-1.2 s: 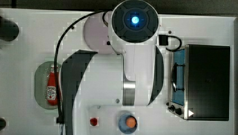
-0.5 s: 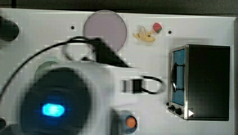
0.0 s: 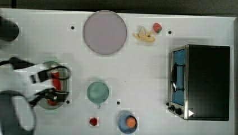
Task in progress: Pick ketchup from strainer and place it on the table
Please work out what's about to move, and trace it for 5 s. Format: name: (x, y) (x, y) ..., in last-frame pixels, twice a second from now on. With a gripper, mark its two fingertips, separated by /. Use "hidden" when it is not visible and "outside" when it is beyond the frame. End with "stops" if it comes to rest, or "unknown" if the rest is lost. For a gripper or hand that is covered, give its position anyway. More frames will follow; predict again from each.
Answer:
red ketchup bottle: (54, 86) (54, 86) (54, 86) (54, 86) (54, 86) (54, 85) (55, 82) (51, 75) (44, 66) (77, 52) (124, 44)
gripper: (62, 94)/(41, 85) (40, 101)/(19, 98) (46, 97)/(27, 96) (57, 101)/(41, 102) (59, 99)/(43, 100) (62, 95)/(48, 94) (59, 94)/(48, 94) (48, 94)/(36, 91) (35, 85)/(21, 81) (75, 65)/(61, 59) (130, 59)/(118, 52)

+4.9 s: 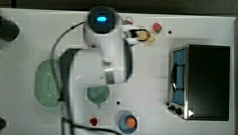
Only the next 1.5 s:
red ketchup bottle: (124, 44) hidden hidden (131, 71)
gripper: (118, 58)/(105, 52) (146, 63)/(135, 56) (136, 76)/(123, 70) (132, 82)/(118, 75)

